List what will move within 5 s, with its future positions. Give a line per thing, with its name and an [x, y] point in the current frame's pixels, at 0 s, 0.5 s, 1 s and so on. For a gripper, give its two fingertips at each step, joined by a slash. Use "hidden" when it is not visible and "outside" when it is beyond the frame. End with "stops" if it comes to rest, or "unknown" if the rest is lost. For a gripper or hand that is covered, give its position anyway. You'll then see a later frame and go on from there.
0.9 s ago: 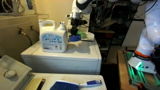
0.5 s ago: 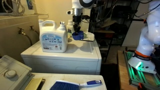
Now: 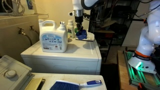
blue plastic cup: [82, 35] [84, 34] [83, 35] [82, 36] [82, 37] hidden hidden hidden hidden [76, 46] hidden
gripper: [80, 34]/[80, 34] [81, 32]/[82, 33] [80, 33]/[80, 33] [79, 33]/[79, 33] [77, 31]/[78, 32] [73, 32]/[74, 33] [73, 36]/[73, 37] [72, 37]/[73, 37] [71, 42]/[72, 42] [71, 43]/[72, 43] [69, 43]/[74, 46]

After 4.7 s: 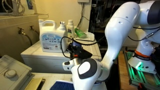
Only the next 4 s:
blue plastic cup: [76, 46] hidden hidden hidden hidden hidden [75, 51] stops
gripper: [70, 43]/[73, 45] [68, 43]/[75, 47] [69, 42]/[75, 48] [68, 41]/[74, 48] [64, 40]/[68, 50] [61, 45]/[62, 56] [57, 46]/[55, 58] [66, 43]/[64, 54] [74, 37]/[72, 47]

